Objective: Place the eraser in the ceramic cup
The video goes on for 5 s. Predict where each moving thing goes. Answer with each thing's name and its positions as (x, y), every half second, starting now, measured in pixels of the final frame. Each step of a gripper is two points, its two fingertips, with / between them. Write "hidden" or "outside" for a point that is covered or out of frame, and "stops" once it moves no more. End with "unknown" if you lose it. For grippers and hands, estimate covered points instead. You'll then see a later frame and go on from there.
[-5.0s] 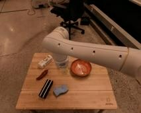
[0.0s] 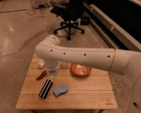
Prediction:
robot's right gripper: (52, 85)/(51, 77) (56, 86)/(55, 77) (54, 87)/(52, 78) (55, 88)/(54, 79) (55, 88)/(53, 79) (53, 87)/(51, 78) (51, 86)/(49, 77) (51, 87)/(49, 78) (49, 89)/(48, 80) (47, 90)/(46, 81) (44, 91)/(43, 81)

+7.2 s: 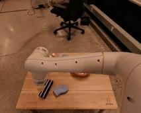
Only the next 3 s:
robot's right gripper: (40, 94)/(38, 85) (42, 94)/(40, 84) (42, 98)/(36, 81) (42, 99)/(34, 85) (44, 95)/(35, 83) (47, 91)/(37, 81) (50, 90)/(40, 80)

